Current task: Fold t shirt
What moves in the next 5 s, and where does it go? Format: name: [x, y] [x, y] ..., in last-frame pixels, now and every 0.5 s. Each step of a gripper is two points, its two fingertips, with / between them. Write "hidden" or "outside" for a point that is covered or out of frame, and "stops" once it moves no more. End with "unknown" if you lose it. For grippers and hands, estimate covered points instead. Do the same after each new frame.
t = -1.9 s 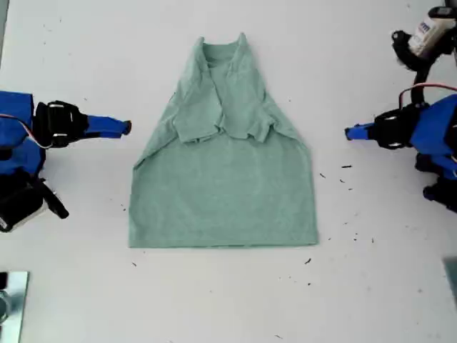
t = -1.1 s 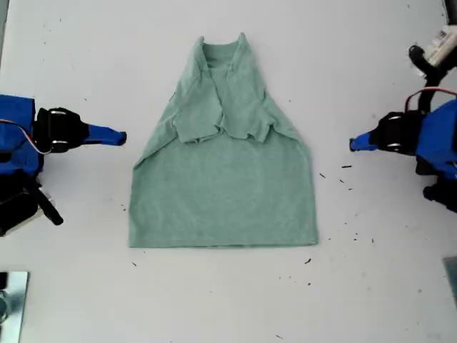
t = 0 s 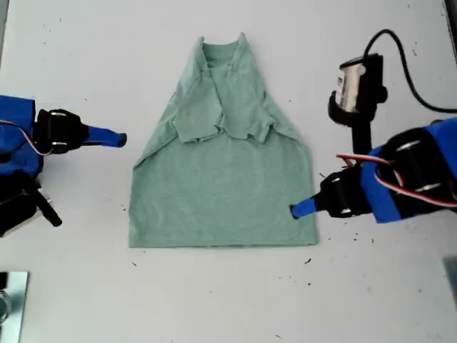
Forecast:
green t-shirt: [223, 161] [223, 161] [230, 164] [237, 168] [224, 166] [220, 164] stops
robot's left gripper: [125, 144]/[126, 144] [125, 144]/[126, 144] [125, 144]/[126, 144] [125, 144]/[126, 144] [125, 144]/[126, 144] [125, 144]/[126, 144] [126, 144]/[126, 144] [124, 150]/[124, 150] [107, 198]/[108, 198] [116, 224]/[135, 227] [144, 224]/[163, 226]
robot's right gripper: [337, 201]/[304, 206] [326, 213]/[299, 214] [323, 219]/[323, 219] [319, 214]/[318, 214] [252, 226]/[251, 226] [259, 224]/[232, 238] [337, 164]/[333, 165] [356, 156]/[353, 156] stops

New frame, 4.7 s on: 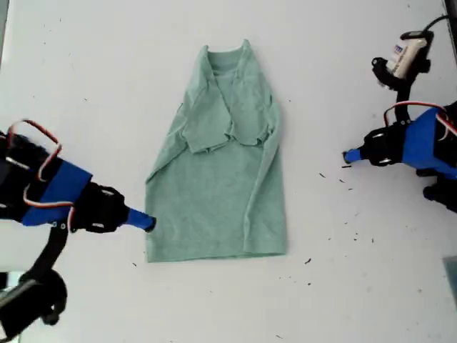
robot's left gripper: [125, 225]/[145, 228] [148, 224]/[167, 225] [155, 229]/[156, 229] [143, 213]/[143, 213] [218, 233]/[221, 234] [213, 220]/[226, 222] [137, 189]/[138, 189] [119, 183]/[119, 183] [157, 226]/[171, 228] [174, 240]/[191, 246] [195, 238]/[212, 244]
robot's right gripper: [357, 155]/[355, 156] [357, 155]/[355, 156] [357, 155]/[355, 156] [358, 155]/[356, 156] [357, 155]/[355, 155] [357, 156]/[355, 156] [357, 156]/[355, 156] [358, 159]/[356, 159] [304, 193]/[277, 207] [279, 217]/[249, 233] [271, 227]/[251, 237]

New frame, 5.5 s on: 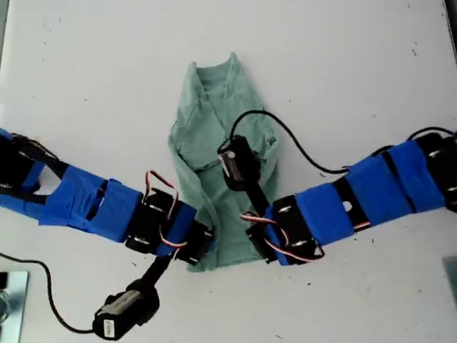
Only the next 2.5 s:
green t-shirt: [226, 167] [226, 193] [225, 140] [217, 128] [209, 116] [202, 105]
robot's left gripper: [207, 251]/[208, 251] [212, 285]/[213, 285] [214, 149]/[215, 149] [140, 62]/[146, 54] [112, 86]/[114, 81] [124, 121]/[126, 120]
robot's right gripper: [267, 237]/[264, 239] [257, 233]/[255, 236] [241, 114]/[236, 117] [250, 37]/[236, 36] [316, 73]/[304, 73] [346, 140]/[345, 139]

